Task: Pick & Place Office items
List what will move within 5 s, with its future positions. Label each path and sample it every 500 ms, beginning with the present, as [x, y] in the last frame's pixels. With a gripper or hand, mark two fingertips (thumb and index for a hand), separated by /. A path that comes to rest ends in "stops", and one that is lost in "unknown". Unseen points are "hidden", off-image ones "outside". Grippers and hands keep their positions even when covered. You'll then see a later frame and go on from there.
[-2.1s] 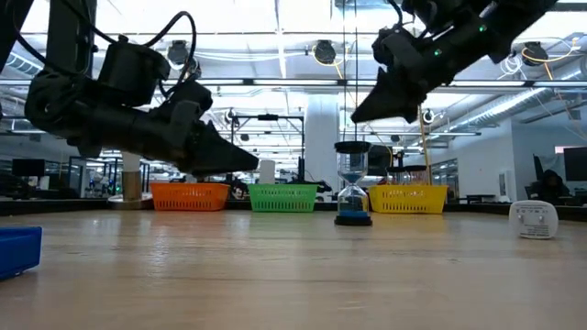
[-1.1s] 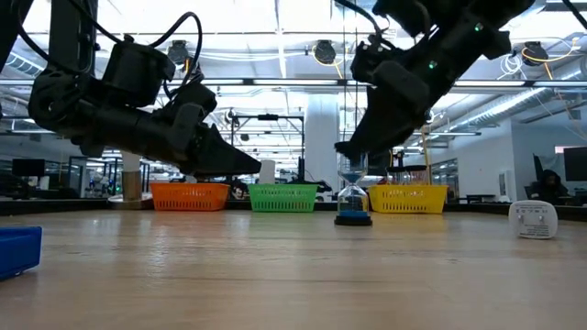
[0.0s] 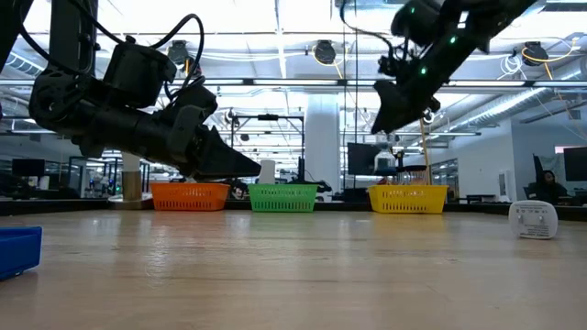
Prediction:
hourglass with blue sand: [391, 128] [390, 150] [390, 172] [390, 187] stops
white plug adapter: [533, 220] [533, 220] [533, 220] [533, 220] [533, 220] [533, 220] [533, 220] [533, 220] [513, 208] [426, 181] [318, 182]
robot's left gripper: [259, 170]/[259, 168] [259, 170]/[259, 168] [259, 170]/[259, 168] [259, 170]/[259, 168] [259, 171]/[260, 167] [260, 168]/[260, 165] [260, 169]/[260, 166] [260, 169]/[260, 167] [260, 169]/[260, 166] [260, 168]/[260, 165] [282, 172]/[283, 171]
robot's right gripper: [372, 131]/[383, 132] [376, 147]/[387, 145] [375, 158]/[387, 156] [373, 166]/[386, 163] [377, 148]/[390, 145] [399, 138]/[400, 138] [489, 168]/[483, 167] [572, 190]/[503, 188] [566, 228]/[517, 222] [414, 167]/[403, 167] [316, 179]/[317, 179]

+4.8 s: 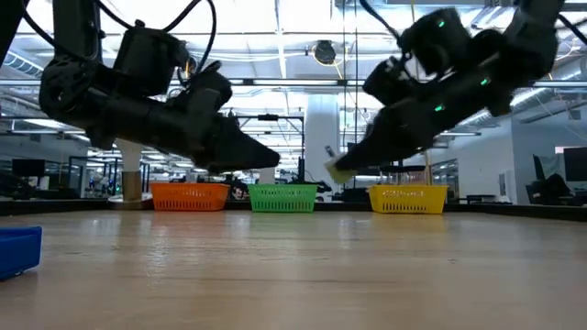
white plug adapter: [340, 168] [312, 189] [309, 199] [306, 204] [299, 206] [291, 209] [290, 210] [291, 210] [286, 201] [270, 169] [261, 179]
robot's left gripper: [277, 161]/[278, 158] [285, 188]/[287, 187] [288, 182]/[291, 181] [294, 178]/[296, 176] [257, 171]/[259, 170] [238, 168]/[239, 166] [237, 167]/[239, 166] [237, 169]/[239, 168] [230, 176]/[231, 174] [240, 168]/[241, 166] [236, 174]/[238, 173]
robot's right gripper: [335, 166]/[334, 166] [302, 194]/[303, 194] [306, 201]/[306, 202] [307, 204]/[308, 204] [303, 189]/[309, 197] [285, 188]/[298, 193] [274, 198]/[291, 202] [278, 212]/[289, 213] [271, 202]/[278, 204] [259, 162]/[264, 166] [242, 169]/[247, 173]

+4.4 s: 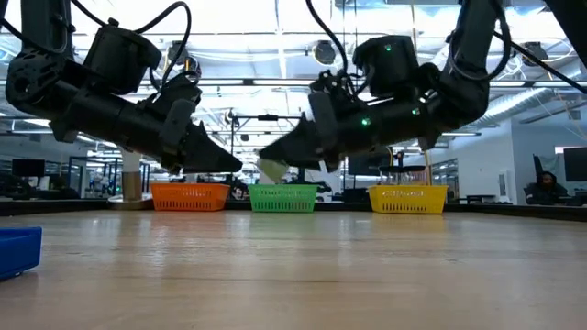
white plug adapter: [272, 167] [263, 177] [253, 187] [243, 197] [246, 204] [249, 208] [249, 208] [249, 208] [250, 208] [252, 208] [280, 164]
robot's left gripper: [240, 167]/[242, 165] [238, 172]/[239, 170] [238, 169]/[240, 167] [245, 164]/[246, 162] [235, 173]/[236, 171] [210, 155]/[210, 152] [209, 157]/[209, 154] [208, 162]/[208, 159] stops
robot's right gripper: [263, 157]/[267, 161] [243, 172]/[248, 175] [243, 169]/[248, 173] [239, 185]/[245, 188] [247, 209]/[257, 210] [268, 181]/[279, 184] [278, 166]/[280, 167] [253, 149]/[261, 155] [239, 185]/[246, 188] [242, 197]/[245, 198] [277, 138]/[282, 140]

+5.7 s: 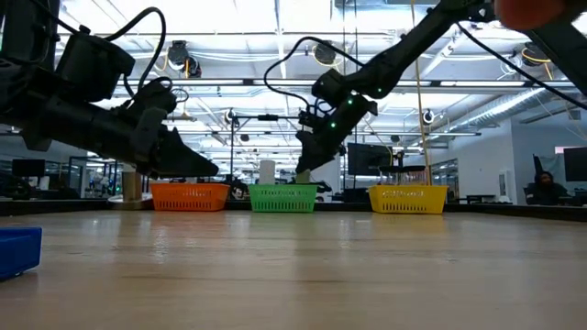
blue plastic box: [13, 252] [13, 252] [13, 252] [13, 252] [13, 252] [13, 252] [13, 252] [13, 252] hidden hidden [131, 66]
human hand: [515, 18]/[503, 0] [507, 126]/[482, 71] [526, 93]/[526, 44] outside outside outside outside outside outside outside outside
robot's left gripper: [217, 171]/[218, 169] [217, 171]/[218, 169] [217, 171]/[218, 169] [217, 171]/[218, 169] [213, 165]/[213, 159] [215, 167]/[215, 167] [76, 87]/[77, 86] outside outside/[47, 220] outside [100, 112]/[110, 111]
robot's right gripper: [297, 170]/[302, 170] [295, 185]/[301, 185] [298, 187]/[302, 187] [302, 161]/[303, 161] [334, 149]/[334, 149] [369, 121]/[369, 121] [371, 116]/[371, 116] [371, 99]/[371, 99] stops

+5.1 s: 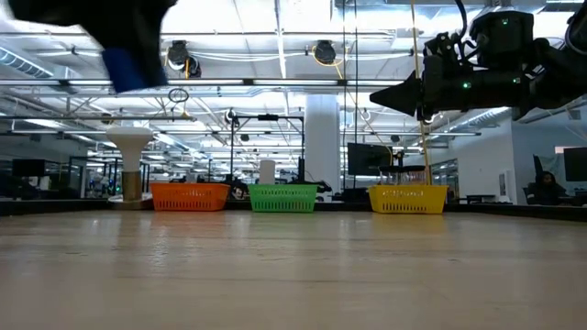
blue plastic box: [131, 66] [195, 97] [192, 146] [185, 177] [180, 182] hidden hidden hidden hidden hidden hidden
robot's left gripper: [135, 92]/[143, 90] [202, 104]/[206, 105] [205, 153]/[208, 153] [187, 181]/[191, 183] [177, 185]/[181, 187] [174, 183]/[184, 189] [182, 185]/[189, 189] [181, 185]/[187, 189] [179, 180]/[186, 184] [239, 150]/[240, 150] [229, 122]/[229, 121]
robot's right gripper: [369, 97]/[370, 97] [369, 97]/[370, 97] [369, 97]/[370, 97] [369, 97]/[370, 97] [369, 97]/[370, 97] [369, 97]/[370, 97] [369, 97]/[370, 97] [369, 97]/[370, 97] [369, 96]/[370, 97] [370, 112]/[370, 112] [386, 128]/[386, 128]

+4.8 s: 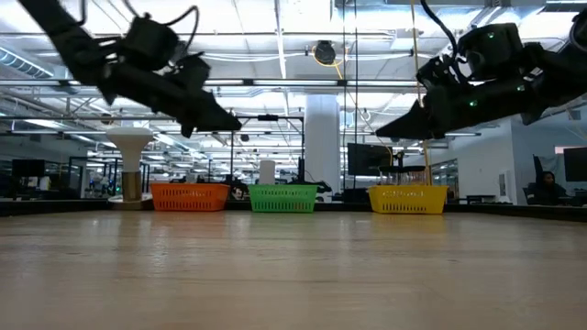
robot's left gripper: [243, 127]/[244, 126] [193, 108]/[193, 107] [182, 100]/[181, 99] [173, 81]/[172, 81] [160, 86]/[160, 86] [157, 99]/[157, 98] stops
robot's right gripper: [374, 130]/[374, 130] [418, 124]/[418, 124] [450, 100]/[450, 100] [446, 120]/[446, 120] stops

